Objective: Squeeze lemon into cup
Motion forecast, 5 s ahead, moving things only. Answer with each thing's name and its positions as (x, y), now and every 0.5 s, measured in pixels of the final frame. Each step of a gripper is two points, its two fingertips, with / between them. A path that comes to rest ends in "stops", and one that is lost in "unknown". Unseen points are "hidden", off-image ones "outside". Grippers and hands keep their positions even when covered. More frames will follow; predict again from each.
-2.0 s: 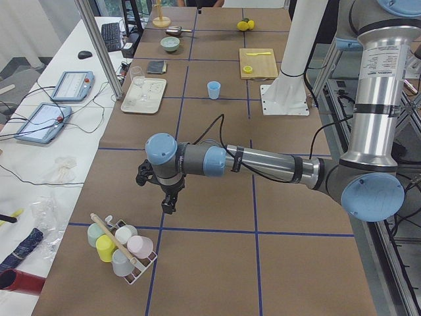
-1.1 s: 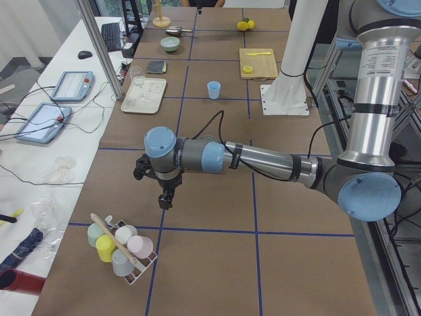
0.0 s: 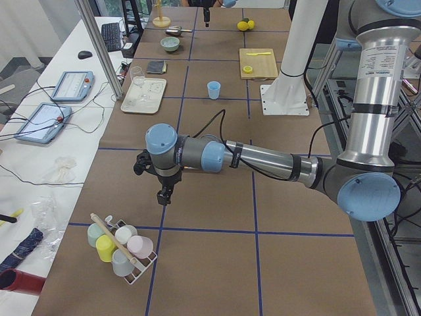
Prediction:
robot's right gripper: (209, 30)/(207, 25) (225, 49)/(224, 43) (239, 65)/(238, 58) (244, 71)/(243, 64) (244, 72)/(243, 65) (245, 72)/(244, 64) (247, 73)/(246, 65) (248, 73)/(247, 66) (247, 73)/(247, 67) (248, 69)/(247, 65) (248, 67)/(247, 64)

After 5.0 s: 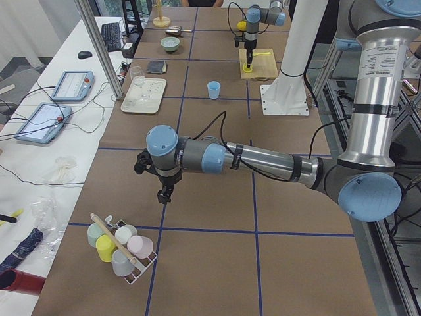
yellow lemon slice: (247, 66) (242, 64) (237, 62) (231, 64) (220, 70) (212, 76) hidden hidden hidden hidden hidden
robot's left gripper: (168, 200)/(179, 180) (168, 200)/(179, 180) (169, 201)/(179, 180) (169, 201)/(179, 180) (169, 201)/(179, 180) (170, 202)/(180, 181) (171, 202)/(181, 181) (171, 202)/(181, 181) (171, 202)/(181, 181) (175, 190)/(185, 172) (186, 176)/(190, 160)
robot's right gripper: (248, 67)/(247, 64) (246, 64)/(246, 61) (241, 63)/(241, 60) (231, 66)/(231, 63) (217, 74)/(219, 70) (210, 82)/(212, 78) (212, 85)/(214, 80) (213, 86)/(215, 80) (213, 84)/(215, 77) (213, 61)/(215, 54) (211, 46)/(211, 39)

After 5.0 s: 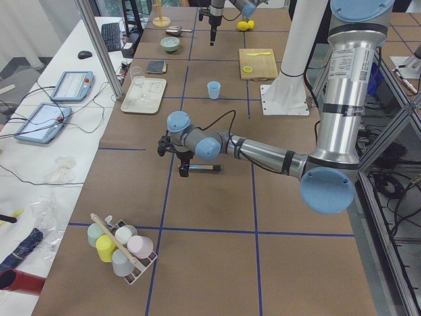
metal muddler with black tip: (199, 167) (199, 167) (199, 167) (198, 161) (198, 131) (200, 91) (205, 69) (203, 67) (202, 65) (202, 66) (203, 70)
robot's left gripper: (186, 176)/(190, 160) (188, 174)/(191, 160) (190, 174)/(192, 165) (191, 168)/(192, 163) (189, 139)/(190, 134) (193, 91)/(195, 87) (196, 64)/(198, 60) (192, 53)/(195, 49) (195, 54)/(197, 51) (196, 63)/(198, 60) (197, 67)/(199, 64)
robot's right gripper: (211, 46)/(211, 39) (210, 44)/(211, 36) (210, 44)/(210, 36) (210, 45)/(210, 37) (210, 44)/(210, 36) (209, 42)/(209, 34) (207, 39)/(208, 31) stops

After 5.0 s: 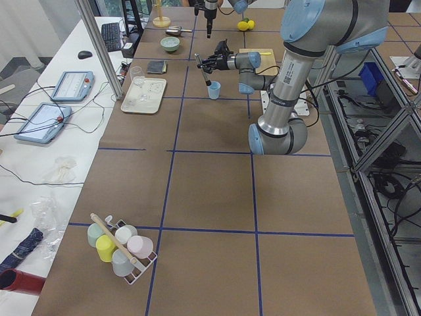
metal muddler with black tip: (203, 70) (206, 71) (209, 74) (210, 73) (210, 66) (209, 59) (201, 70) (186, 95) (186, 117) (187, 139) (193, 161)
robot's left gripper: (197, 67)/(199, 64) (200, 67)/(202, 64) (204, 71)/(206, 68) (206, 75)/(208, 71) (206, 74)/(208, 71) (206, 59)/(208, 56) (194, 57)/(197, 54) (179, 90)/(182, 87) (173, 124)/(176, 121) (176, 151)/(178, 147) (185, 168)/(186, 164)

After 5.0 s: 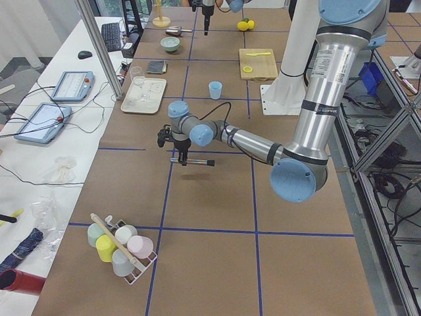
robot's left gripper: (185, 168)/(186, 164) (186, 170)/(187, 166) (190, 168)/(190, 164) (192, 168)/(193, 163) (192, 168)/(193, 164) (192, 169)/(193, 164) (192, 170)/(193, 164) (192, 167)/(193, 159) (176, 160)/(181, 144) (168, 192)/(177, 174) (178, 228)/(186, 205)
robot's right gripper: (205, 35)/(206, 28) (206, 35)/(206, 28) (206, 35)/(206, 28) (206, 35)/(206, 28) (206, 35)/(206, 28) (206, 35)/(206, 28) (206, 35)/(206, 28) (205, 34)/(206, 28) (204, 26)/(204, 20) (202, 14)/(201, 8) (204, 9)/(203, 4)

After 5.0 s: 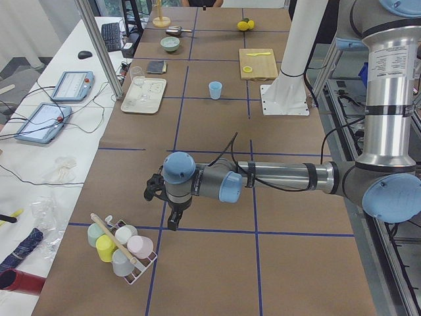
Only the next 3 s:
robot's left gripper: (178, 228)/(186, 205) (185, 226)/(191, 202) (186, 232)/(192, 208) (187, 229)/(193, 206) (183, 223)/(190, 200) stops

